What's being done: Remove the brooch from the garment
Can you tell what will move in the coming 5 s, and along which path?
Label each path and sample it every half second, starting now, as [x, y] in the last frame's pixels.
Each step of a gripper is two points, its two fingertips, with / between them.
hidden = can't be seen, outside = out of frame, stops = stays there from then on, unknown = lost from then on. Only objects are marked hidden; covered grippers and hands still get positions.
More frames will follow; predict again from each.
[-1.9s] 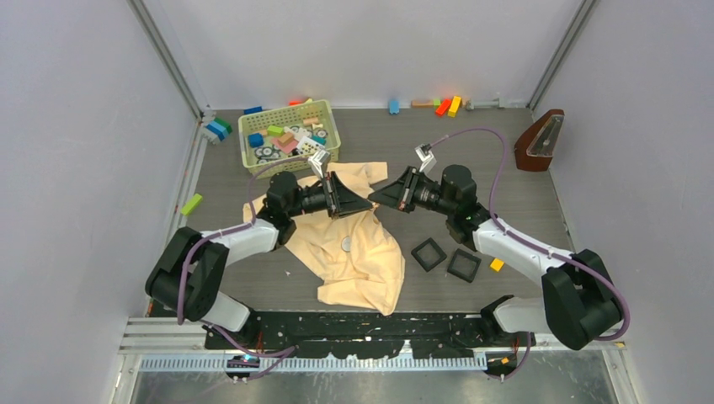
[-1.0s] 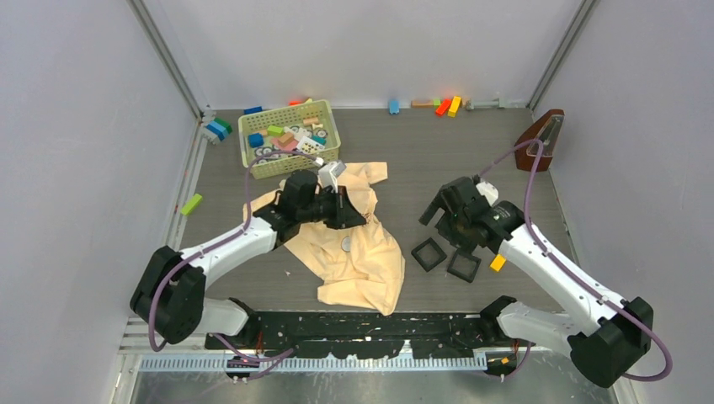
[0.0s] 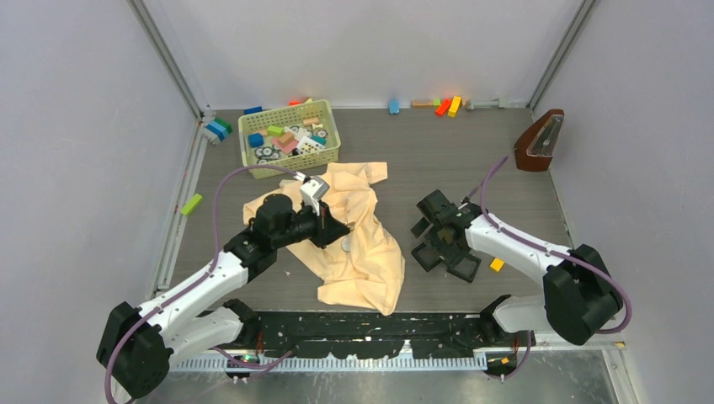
black square display case: [428, 254] [427, 254] [420, 251] [419, 251] [419, 251] [419, 249] [416, 245] [390, 234] [380, 224] [377, 219] [374, 215]
robot's left gripper: [348, 228]/[348, 228] [348, 228]/[348, 228] [348, 229]/[349, 229] [349, 230]/[349, 230] [347, 236]/[348, 236] [329, 228]/[330, 229] [329, 234]/[340, 239] [350, 232]/[368, 237] [372, 221]/[372, 216] stops
robot's right gripper: [419, 237]/[443, 260] [419, 242]/[441, 262] [418, 241]/[434, 255] [415, 233]/[441, 255] [412, 239]/[437, 259] [414, 239]/[434, 255] [408, 235]/[429, 248] [385, 229]/[402, 236] [376, 211]/[384, 214] [374, 206]/[378, 209] [372, 208]/[377, 212]

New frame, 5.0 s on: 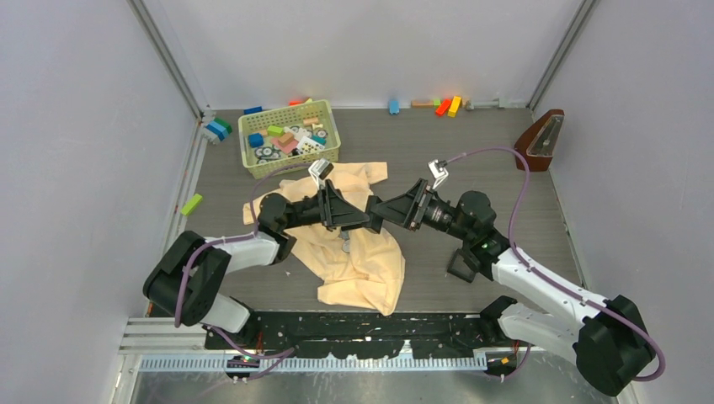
black square display case: [374, 214] [374, 218] [373, 219] [373, 218] [374, 217] [372, 218] [368, 219] [363, 219] [368, 231] [371, 234] [372, 240]
robot's left gripper: [374, 221]/[370, 217] [371, 219]/[371, 219] [368, 218]/[368, 218] [368, 215]/[368, 215] [367, 216]/[366, 215] [366, 219]/[366, 219] [363, 220]/[363, 219] [362, 221]/[362, 221] [367, 233]/[367, 232] [372, 235]/[372, 235] [371, 238]/[371, 238]
robot's right gripper: [372, 208]/[377, 212] [372, 212]/[380, 216] [375, 212]/[381, 216] [376, 211]/[381, 216] [376, 210]/[381, 216] [375, 212]/[381, 218] [370, 212]/[381, 218] [371, 215]/[380, 221] [376, 227]/[378, 229] [377, 232]/[379, 233] [381, 239]/[381, 239]

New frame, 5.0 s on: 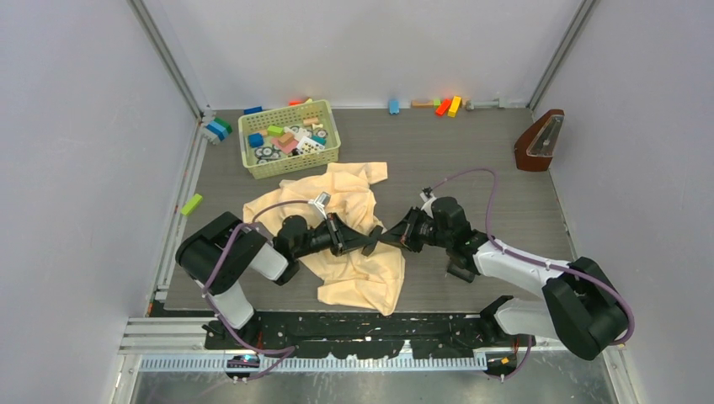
black square display case: [371, 240] [375, 244] [377, 241] [377, 241] [377, 241] [377, 241] [377, 240] [376, 240] [376, 240] [383, 231] [386, 224]
robot's left gripper: [371, 238]/[371, 238] [375, 243]/[375, 242] [376, 240]/[376, 240] [377, 240]/[377, 240] [377, 240]/[377, 240] [377, 240]/[377, 240] [377, 240]/[377, 239] [376, 239]/[376, 239] [369, 234]/[369, 234] [373, 227]/[373, 227] [373, 220]/[374, 220]
robot's right gripper: [381, 239]/[381, 239] [384, 245]/[388, 248] [388, 249]/[393, 253] [385, 237]/[390, 240] [383, 240]/[388, 242] [381, 238]/[385, 241] [382, 239]/[383, 239] [382, 240]/[383, 240] [398, 256]/[398, 256] [407, 251]/[415, 254] [404, 235]/[414, 239]

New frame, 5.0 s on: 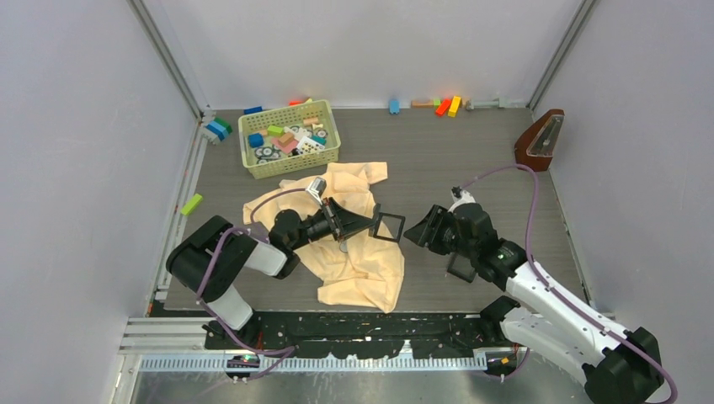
black square display case: [386, 224] [386, 223] [386, 222] [403, 230] [421, 237] [427, 242] [429, 247] stops
small blue and gold brooch: hidden hidden hidden hidden [344, 235] hidden hidden hidden [346, 220] [345, 213] [352, 216]
robot's left gripper: [373, 220]/[373, 220] [373, 219]/[373, 218] [373, 218]/[373, 218] [368, 228]/[371, 224] [340, 219]/[353, 220] [326, 236]/[336, 238] [333, 233]/[346, 236] [340, 234]/[348, 235] [342, 223]/[343, 223] [340, 218]/[340, 218] [348, 220]/[348, 220]
robot's right gripper: [405, 234]/[416, 238] [394, 231]/[399, 234] [397, 232]/[398, 233] [417, 237]/[417, 238] [441, 240]/[442, 240] [442, 242]/[445, 243] [439, 242]/[449, 242] [437, 239]/[450, 240] [421, 230]/[434, 231] [379, 219]/[388, 220] [377, 224]/[387, 217]

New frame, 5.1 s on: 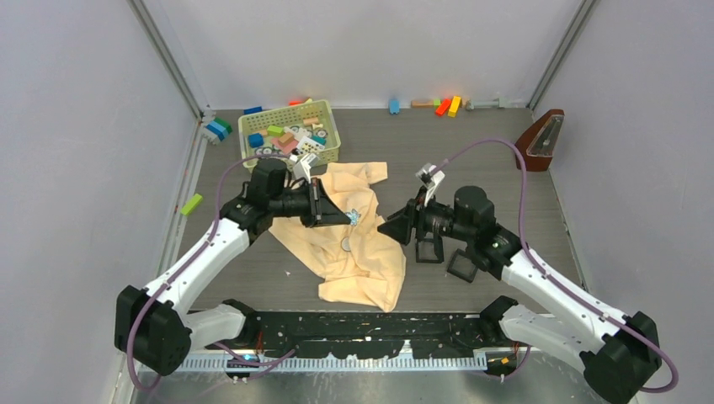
small blue and gold brooch: [353, 217] [355, 218] [356, 219] [357, 221] [358, 221] [367, 213] [367, 206] [359, 203] [357, 202] [356, 203] [350, 212]
robot's left gripper: [348, 220]/[349, 220] [351, 220]/[351, 220] [351, 222]/[352, 222] [352, 224]/[353, 223] [349, 225]/[358, 217] [336, 214]/[344, 209] [341, 198]/[345, 196] [347, 200]/[349, 199] [350, 202]/[351, 202] stops
robot's right gripper: [378, 228]/[387, 218] [365, 247]/[367, 230] [362, 234]/[364, 218] [359, 226]/[360, 219] [361, 224]/[361, 224] [371, 219]/[371, 219] [373, 207]/[373, 207] [361, 208]/[361, 208] [360, 209]/[360, 209] [358, 210]/[359, 210] [353, 205]/[358, 208]

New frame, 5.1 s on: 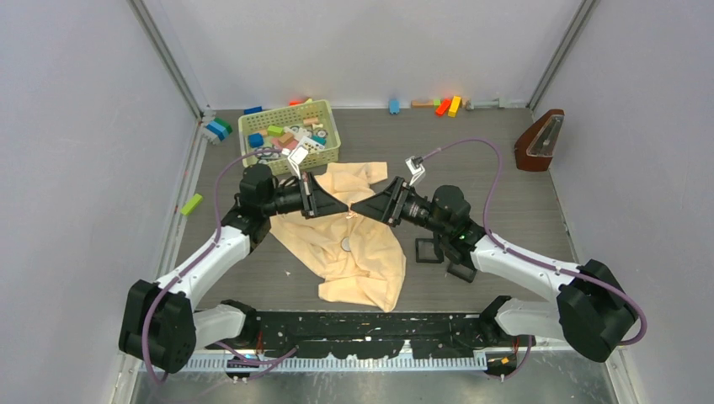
small blue and gold brooch: [349, 213] [349, 216] [352, 221] [355, 219] [356, 214] [357, 212] [356, 215] [357, 217] [360, 216] [365, 210] [369, 205]
robot's left gripper: [348, 207]/[348, 207] [347, 210]/[348, 210] [349, 213]/[349, 213] [351, 212]/[351, 212] [352, 208]/[352, 208] [354, 206]/[354, 206] [353, 210]/[353, 210] [352, 212]/[352, 212] [353, 215]/[353, 215] [359, 216]/[360, 216] [365, 200]/[365, 201]
robot's right gripper: [352, 207]/[357, 209] [351, 211]/[355, 212] [352, 209]/[355, 210] [354, 209]/[356, 209] [356, 205]/[357, 205] [356, 203]/[358, 203] [356, 206]/[358, 206] [357, 208]/[361, 209] [366, 209]/[378, 212] [394, 215]/[411, 219] [391, 205]/[403, 216]

